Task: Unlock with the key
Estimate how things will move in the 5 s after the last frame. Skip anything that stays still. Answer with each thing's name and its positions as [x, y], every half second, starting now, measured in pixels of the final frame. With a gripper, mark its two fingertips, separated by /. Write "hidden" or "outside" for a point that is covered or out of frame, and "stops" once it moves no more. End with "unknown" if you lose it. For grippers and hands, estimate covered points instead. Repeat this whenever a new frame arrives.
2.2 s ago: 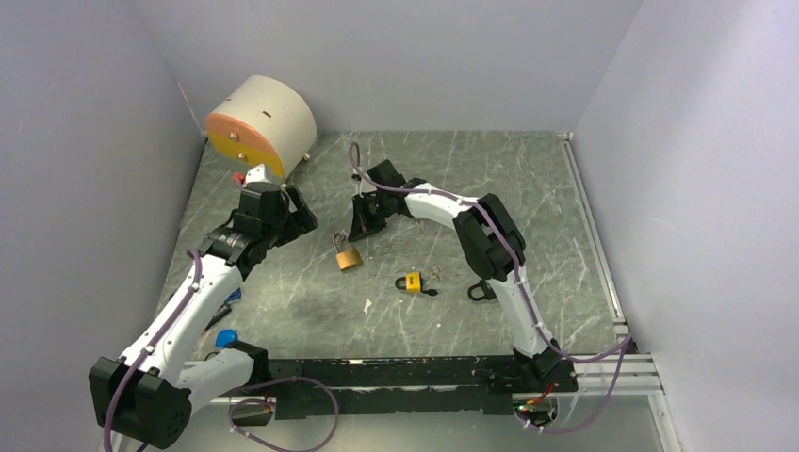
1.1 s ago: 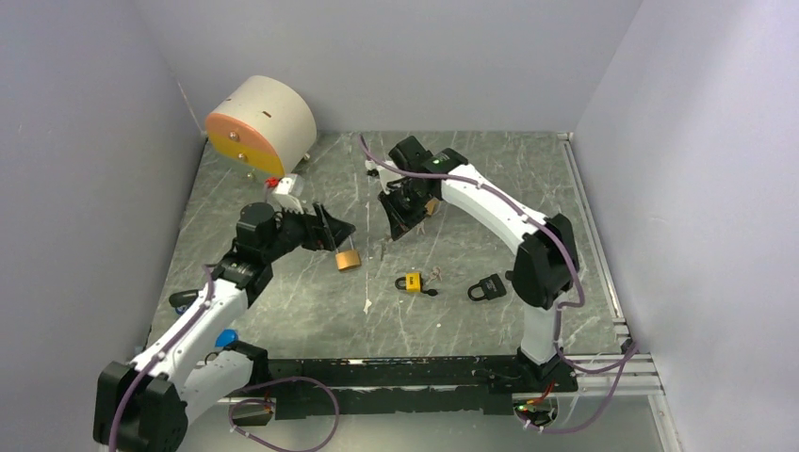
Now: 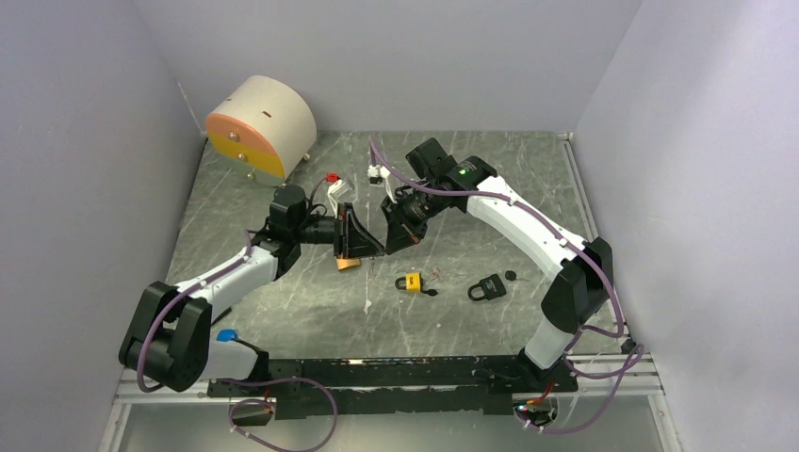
silver keys on a ring: [382, 260] [381, 260] [379, 260] [378, 254] [383, 197] [377, 172] [376, 170] [371, 169] [373, 178] [376, 197] [377, 187]
robot's left gripper: [384, 250]/[384, 252] [380, 249]/[381, 253] [379, 252]/[379, 254] [379, 249]/[379, 249] [381, 191]/[381, 191] [377, 159]/[377, 159] [376, 156]/[376, 156] [375, 153]/[374, 153] [379, 160]/[379, 159] [382, 175]/[383, 175] [380, 169]/[380, 169]
robot's right gripper: [388, 252]/[388, 252] [388, 254]/[388, 254] [387, 255]/[387, 255] [387, 245]/[388, 243] [396, 171]/[405, 166] [380, 164]/[381, 162] [377, 161]/[377, 161] [374, 159]/[374, 159] [375, 175]/[375, 175] [379, 190]/[379, 190] [382, 175]/[384, 169]

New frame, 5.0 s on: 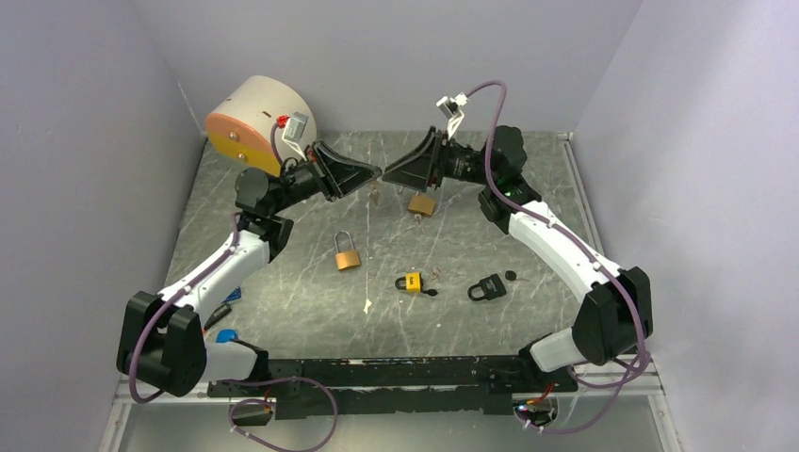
silver keys on a ring: [377, 187] [373, 181] [369, 178] [368, 178] [381, 192] [393, 205] [401, 217] [404, 223] stops
robot's left gripper: [380, 170]/[380, 170] [375, 155]/[375, 155] [373, 151]/[373, 151] [372, 149]/[372, 149] [360, 145]/[367, 149] [313, 182]/[341, 173] [329, 248]/[362, 239] [330, 263]/[362, 255] [334, 267]/[359, 259] [333, 265]/[361, 256] [351, 241]/[352, 240]
robot's right gripper: [382, 176]/[384, 170] [369, 172]/[371, 165] [368, 163]/[368, 163] [368, 164]/[368, 164] [378, 180]/[378, 180] [394, 193]/[394, 193] [403, 209]/[403, 209] [406, 213]/[406, 213] stops

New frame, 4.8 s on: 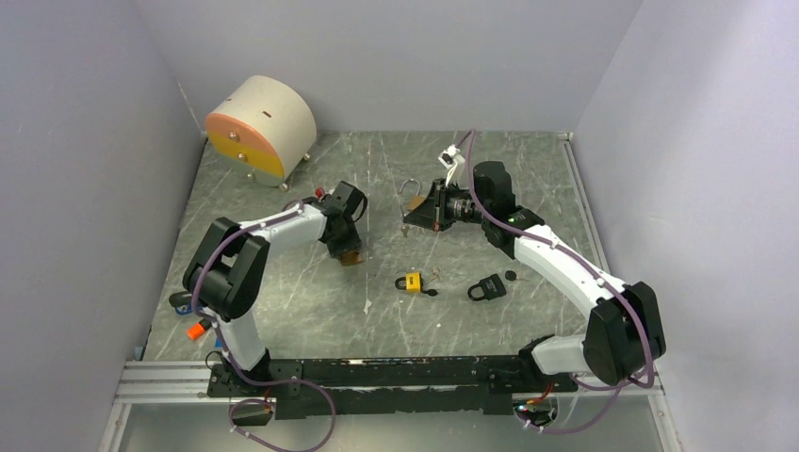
brass padlock: [350, 251] [376, 238] [396, 228] [397, 228] [396, 228] [384, 235] [350, 266] [351, 266] [352, 262] [355, 249] [358, 236]
silver keys on a ring: [404, 228] [404, 229] [415, 225] [445, 214] [449, 214] [451, 215] [446, 221] [446, 221] [439, 225] [419, 236] [400, 248]
robot's left gripper: [345, 255]/[354, 252] [353, 253]/[355, 253] [356, 230]/[382, 228] [381, 215]/[405, 230] [381, 224]/[400, 238] [373, 233]/[391, 240] [339, 273]/[360, 271] [337, 271]/[366, 268] [341, 272]/[362, 270] [344, 249]/[362, 240] [358, 244]/[369, 227]
robot's right gripper: [405, 219]/[405, 219] [403, 221]/[403, 221] [412, 220]/[412, 220] [450, 207]/[450, 207] [453, 207]/[453, 207] [453, 207]/[453, 207] [449, 212]/[449, 212] [449, 212]/[449, 212] [449, 212]/[449, 212] [420, 224]/[420, 224] [386, 240]/[386, 240]

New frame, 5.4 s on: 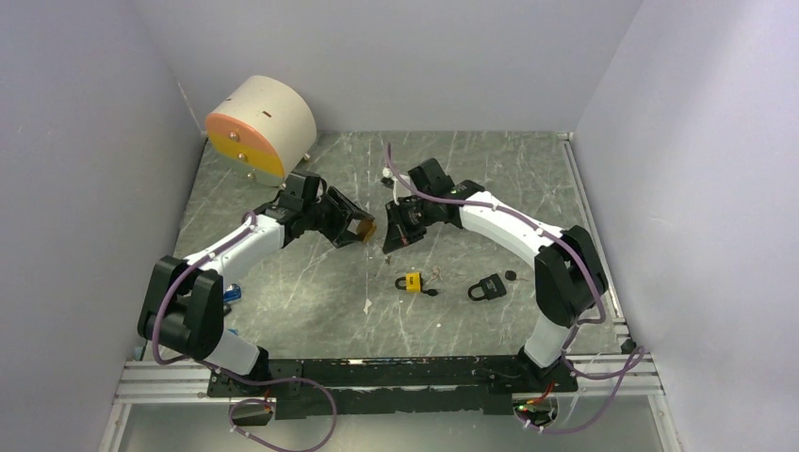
brass padlock: [360, 227] [359, 227] [358, 226] [357, 224] [355, 222] [355, 220] [357, 202] [363, 188] [368, 191] [352, 209] [307, 254]
silver keys on a ring: [386, 256] [383, 253] [380, 251] [375, 249] [371, 242] [370, 238] [370, 226] [372, 219] [373, 223] [355, 234] [316, 268]
robot's left gripper: [362, 236]/[372, 218] [362, 235]/[372, 217] [362, 234]/[372, 217] [360, 232]/[369, 214] [358, 228]/[366, 210] [359, 228]/[367, 210] [361, 218]/[367, 201] [361, 202]/[370, 191] [369, 200]/[378, 197] [353, 214]/[367, 207] [301, 261]/[318, 248]
robot's right gripper: [385, 251]/[385, 251] [380, 245]/[380, 245] [378, 244]/[378, 244] [374, 241]/[374, 241] [372, 234]/[372, 234] [370, 229]/[370, 229] [370, 221]/[370, 221] [374, 206]/[379, 210] [398, 180]/[407, 181] [396, 185]/[407, 188] [399, 196]/[411, 200]

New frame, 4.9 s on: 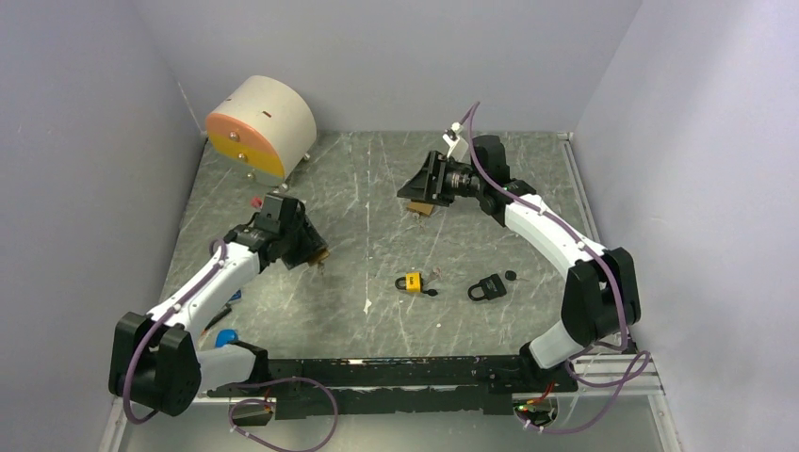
brass padlock: [311, 251] [290, 267] [290, 260] [290, 250] [290, 247] [290, 247] hidden hidden hidden [290, 247] [290, 247]
silver keys on a ring: [320, 265] [301, 283] [304, 282] [306, 271] stops
small keys on a ring: [436, 272] [436, 272] [436, 272] [436, 272] [437, 273] [432, 273] [419, 263] [402, 249] [391, 248] [382, 252] [380, 250]
robot's left gripper: [308, 256]/[324, 244] [284, 276]/[299, 261] [286, 260]/[300, 246] [282, 253]/[306, 230] [291, 259]/[313, 238] [294, 267]/[315, 246] [304, 272]/[322, 251] [333, 267]/[344, 247] [368, 267]/[370, 232] [387, 253]/[386, 230] [385, 256]/[384, 227]
robot's right gripper: [399, 194]/[411, 198] [399, 199]/[411, 204] [402, 206]/[415, 211] [432, 241]/[448, 243] [433, 270]/[443, 270] [433, 267]/[438, 267] [422, 249]/[427, 250] [402, 242]/[407, 243] [387, 237]/[391, 238] [378, 243]/[381, 243] [378, 241]/[381, 241]

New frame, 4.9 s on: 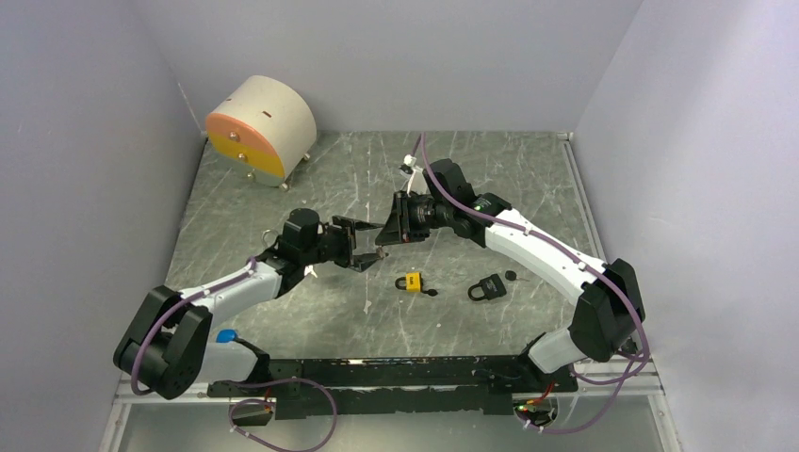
small keys on a ring: [381, 251] [378, 247] [380, 248] [377, 252] [367, 224] [355, 203] [362, 183] [360, 184] [360, 188] stops
robot's left gripper: [386, 253]/[384, 226] [384, 255]/[383, 236] [384, 248]/[384, 243] [384, 243]/[384, 243] [365, 207]/[366, 207] [364, 180]/[364, 180] [368, 155]/[368, 155] [366, 153]/[366, 154] [364, 153]/[364, 153] stops
robot's right gripper: [378, 242]/[382, 242] [376, 239]/[380, 239] [376, 239]/[380, 239] [379, 247]/[382, 247] [382, 226]/[397, 222] [379, 208]/[387, 201] [371, 185]/[371, 182] [364, 182]/[364, 180] [358, 179]/[358, 179] [357, 185]/[357, 184] [356, 185]/[356, 185]

